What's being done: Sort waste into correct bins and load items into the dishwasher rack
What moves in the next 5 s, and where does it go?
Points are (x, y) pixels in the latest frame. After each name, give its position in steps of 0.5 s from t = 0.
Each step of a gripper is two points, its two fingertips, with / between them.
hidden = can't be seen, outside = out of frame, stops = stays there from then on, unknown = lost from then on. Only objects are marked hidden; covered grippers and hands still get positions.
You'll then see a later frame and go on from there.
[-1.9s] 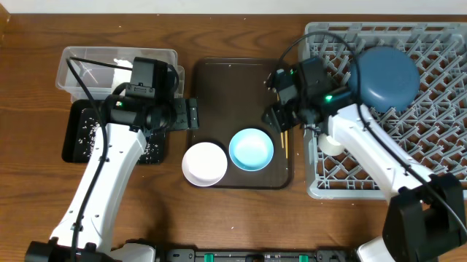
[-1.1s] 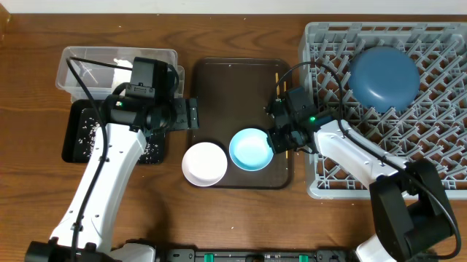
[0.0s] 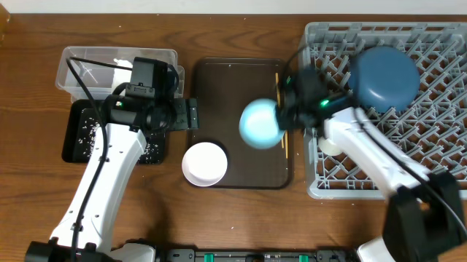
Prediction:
light blue bowl: (262, 124) (307, 75) (349, 29) (351, 31) (352, 32) (351, 32) (350, 33) (350, 33) (350, 33) (350, 33) (343, 35)
robot's right gripper: (284, 114)/(284, 114) (378, 14)/(378, 14) (359, 31)/(359, 31) (356, 36)/(356, 36) (327, 42)/(340, 36) (327, 43)/(346, 38) (368, 32)/(397, 39) (366, 52)/(382, 63) (361, 38)/(375, 49) (356, 42)/(366, 50) (360, 45)/(360, 45)

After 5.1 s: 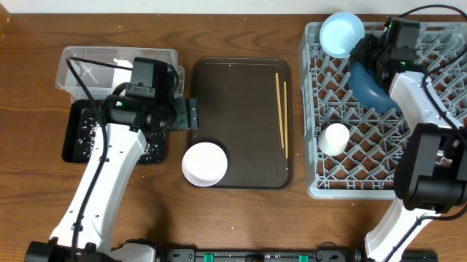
light blue bowl: (342, 35) (342, 34) (350, 20) (352, 27) (343, 41) (332, 54) (327, 64) (323, 68) stops
pale pink bowl: (204, 164) (204, 164) (204, 164) (204, 164) (204, 164) (204, 164) (204, 164) (204, 164) (205, 163) (210, 155) (221, 143)
robot's right gripper: (360, 45)/(360, 45) (359, 48)/(359, 48) (369, 34)/(369, 34) (360, 30)/(360, 30) (351, 41)/(351, 41) (323, 47)/(340, 42) (306, 50)/(328, 42) (254, 95)/(281, 86) (216, 145)/(235, 143) (226, 152)/(226, 152) (265, 125)/(265, 125)

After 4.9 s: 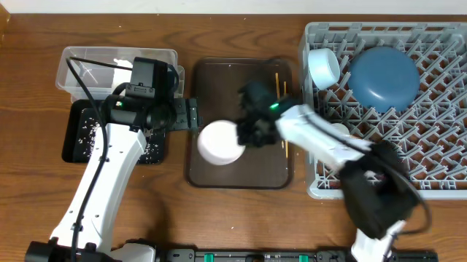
pale pink bowl: (221, 143) hidden (372, 83) (359, 91) (349, 96) (344, 98) (351, 94) (363, 93) (371, 99) (378, 104) (376, 105)
robot's right gripper: (245, 140)/(245, 140) (374, 93)/(374, 93) (387, 88)/(387, 88) (369, 90)/(369, 90) (347, 93)/(350, 91) (349, 92)/(350, 92) (365, 90)/(365, 90) (372, 85)/(372, 85) (379, 89)/(379, 89) (388, 97)/(388, 97) (381, 98)/(381, 98)

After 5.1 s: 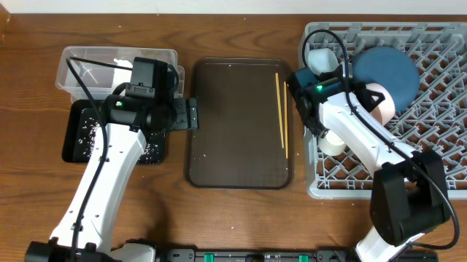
pale pink bowl: (376, 105) (371, 106) (366, 108) (359, 114) (357, 119) (358, 119) (358, 119) (358, 119) (358, 119) (358, 119) hidden
wooden chopstick: (279, 111) (279, 111) (279, 111) (279, 111) (279, 111) (279, 111) (279, 111) (278, 111) (277, 110) (292, 110) (319, 112)
robot's right gripper: (381, 98)/(381, 98) (394, 96)/(394, 96) (388, 95)/(389, 95) (347, 108)/(367, 94) (332, 92)/(360, 75) (260, 93)/(281, 85) (267, 113)/(280, 109) (272, 117)/(282, 115) (278, 121)/(278, 121) (295, 104)/(295, 104) (321, 120)/(321, 120)

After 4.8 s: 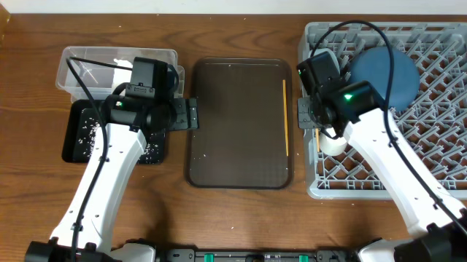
wooden chopstick: (285, 118) (285, 118) (285, 118) (285, 118) (285, 118) (284, 118) (281, 119) (296, 116) (320, 120) (319, 143) (317, 141)
robot's right gripper: (316, 115)/(316, 115) (325, 116)/(325, 116) (319, 116)/(331, 115) (289, 102)/(301, 101) (279, 114)/(289, 113) (278, 122)/(287, 120) (283, 125)/(283, 125) (292, 104)/(292, 104) (327, 112)/(327, 112) (318, 115)/(332, 114) (317, 114)/(334, 113)

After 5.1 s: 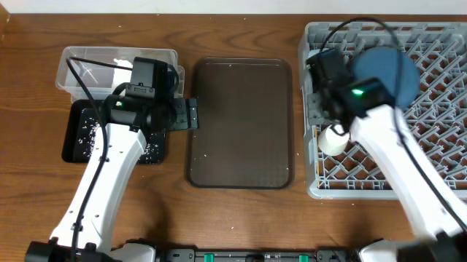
robot's left gripper: (166, 114)/(198, 113) (166, 114)/(198, 113) (166, 114)/(198, 113) (166, 114)/(198, 112) (166, 114)/(198, 113) (166, 114)/(198, 113) (166, 114)/(198, 113) (163, 109)/(196, 108) (143, 122)/(178, 124) (141, 145)/(174, 147) (137, 148)/(171, 148)
robot's right gripper: (317, 109)/(342, 107) (337, 111)/(388, 111) (351, 103)/(401, 109) (356, 137)/(400, 140) (347, 146)/(388, 146) (343, 148)/(383, 148) stops

